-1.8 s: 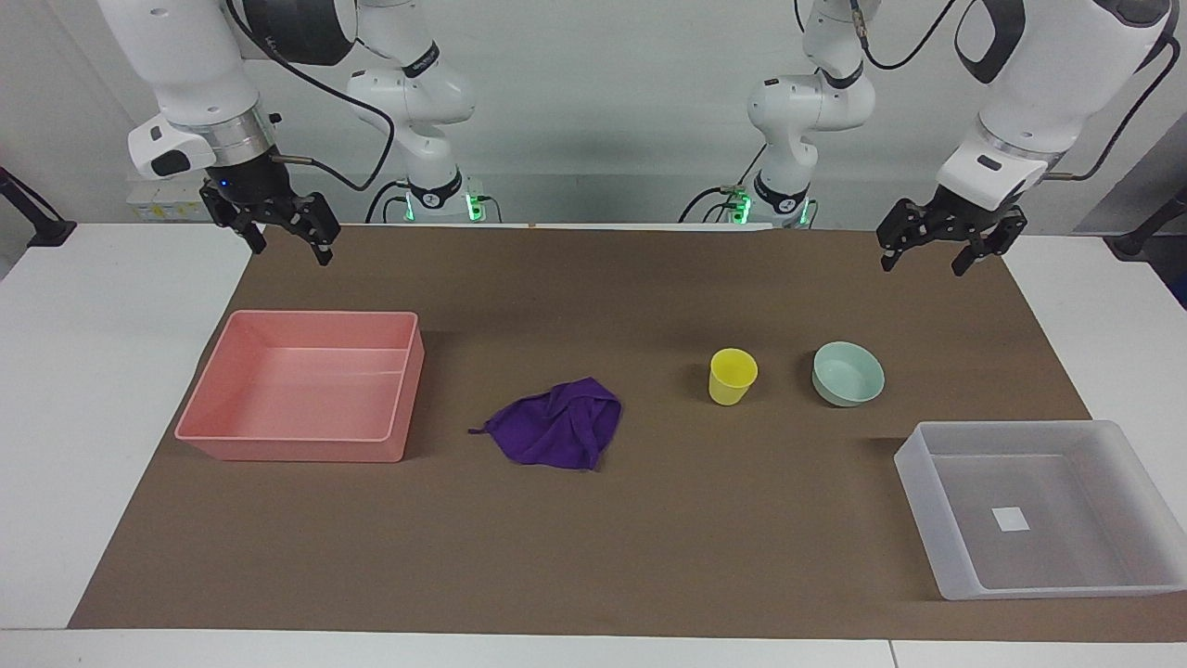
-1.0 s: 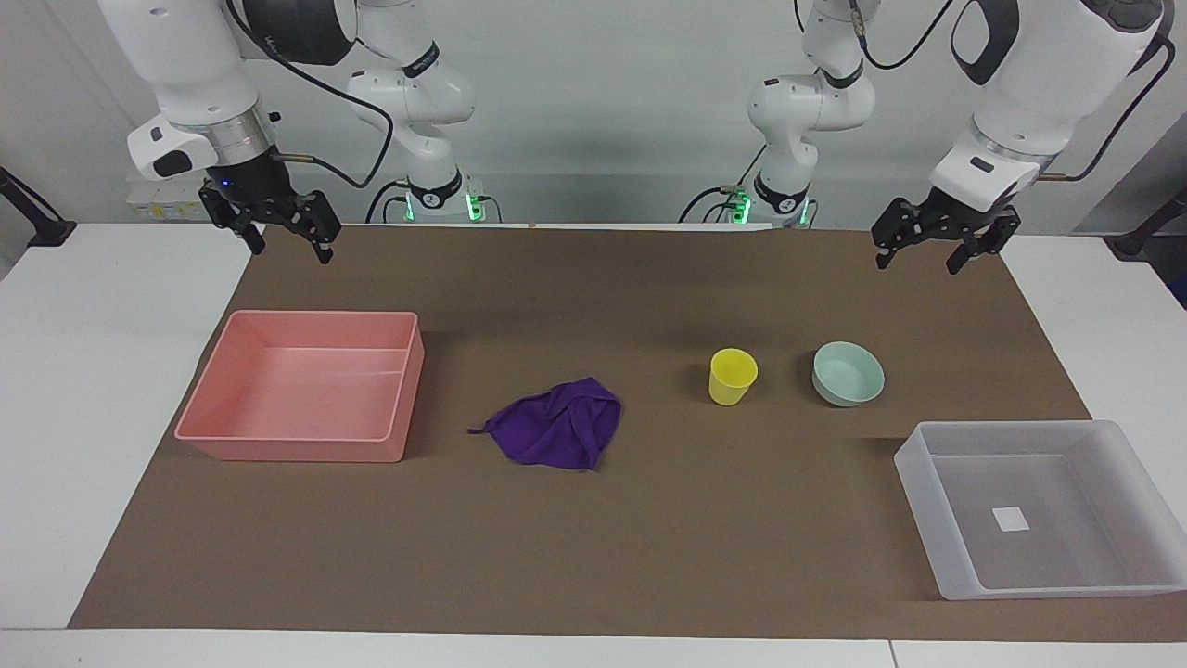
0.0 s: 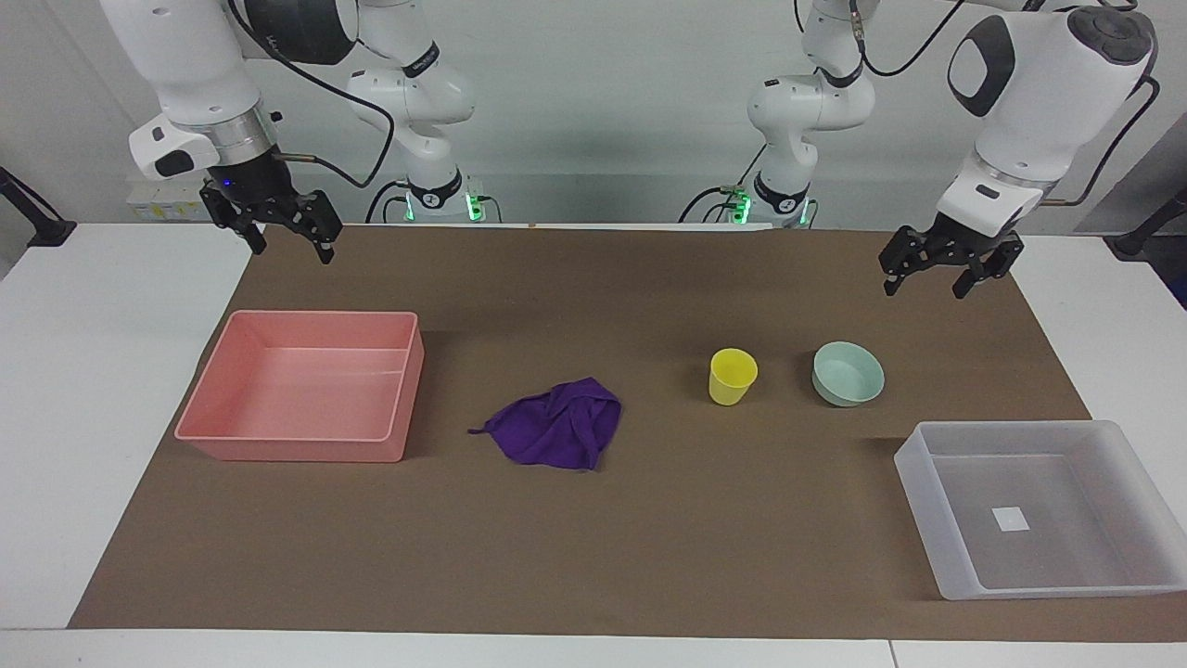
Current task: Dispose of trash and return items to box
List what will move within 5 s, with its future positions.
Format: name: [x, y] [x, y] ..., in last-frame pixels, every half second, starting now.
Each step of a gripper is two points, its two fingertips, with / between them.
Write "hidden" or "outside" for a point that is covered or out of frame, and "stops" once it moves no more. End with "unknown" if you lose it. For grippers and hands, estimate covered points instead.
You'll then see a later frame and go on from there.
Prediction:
mint green bowl: [848, 375] [848, 375] [848, 375] [848, 375] [845, 381] [848, 385] [875, 381] [956, 394] [1001, 432] [1023, 488] [1023, 520]
purple cloth: [555, 425] [555, 425] [555, 425] [555, 425] [555, 425] [555, 425] [555, 425] [555, 425] [555, 425] [543, 426] [521, 415]
robot's left gripper: [892, 290]/[956, 292] [883, 327]/[942, 328] [865, 361]/[919, 361] [854, 382]/[904, 381] [856, 392]/[883, 391] [873, 389]/[875, 388] [926, 377]/[928, 377] [997, 397]/[998, 397] [1064, 459]/[1066, 459] [1070, 494]/[1071, 494] [1040, 507]/[1041, 507]
robot's right gripper: [261, 248]/[326, 257] [261, 248]/[326, 257] [261, 248]/[326, 257] [261, 248]/[326, 257] [261, 248]/[326, 257] [276, 259]/[340, 264] [388, 329]/[451, 327] [490, 392]/[545, 388] [538, 414]/[588, 408] [542, 424]/[572, 420] [518, 409]/[525, 409]

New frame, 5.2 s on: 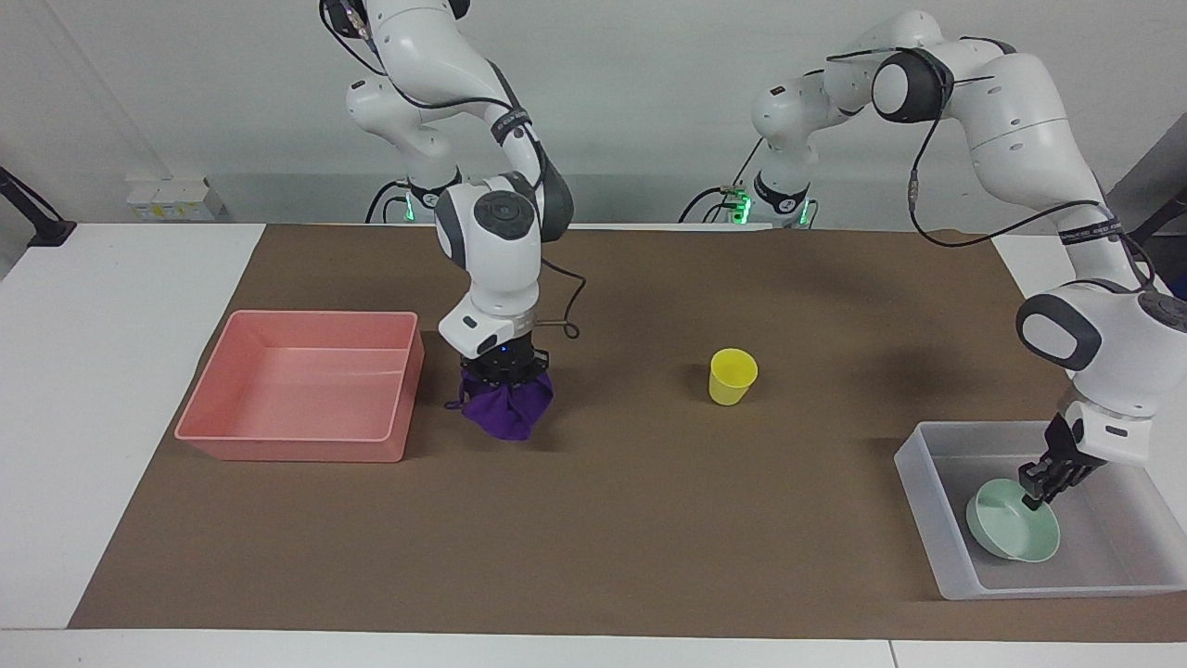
purple cloth: [506, 403] [411, 343] [312, 353] [318, 373] [318, 384] [313, 395] stops
yellow cup: [733, 377] [733, 377] [733, 377] [733, 377] [733, 377] [732, 377] [732, 377] [754, 385] [844, 406] [1028, 481] [1014, 494]
robot's left gripper: [1035, 505]/[1042, 502] [1021, 489]/[1066, 477] [934, 422]/[986, 415] [816, 394]/[869, 392] [758, 371]/[809, 373] [737, 373]/[779, 376] [749, 380]/[750, 381] [863, 399]/[864, 399] [998, 431]/[999, 431] [1053, 469]/[1053, 469] [1034, 483]/[1035, 482]
robot's right gripper: [497, 387]/[504, 387] [407, 331]/[414, 331] [292, 344]/[299, 344] [306, 370]/[313, 370] [284, 368]/[329, 370] [305, 349]/[361, 359] [273, 296]/[333, 308] [245, 227]/[309, 240] stops

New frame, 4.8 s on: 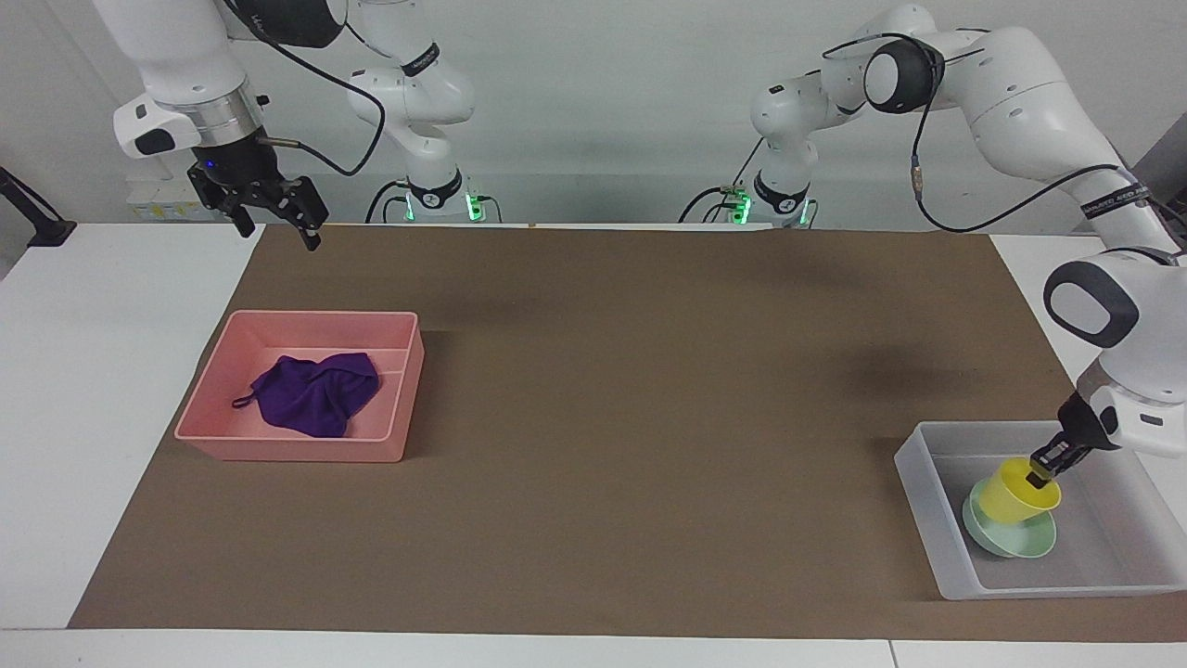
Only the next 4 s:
robot's left gripper: [1039, 481]/[1040, 480] [1029, 485]/[1035, 482] [1007, 484]/[1056, 472] [922, 406]/[986, 404] [880, 314]/[946, 317] [871, 290]/[938, 293] [875, 284]/[942, 287] [887, 280]/[954, 282] [883, 276]/[950, 279]

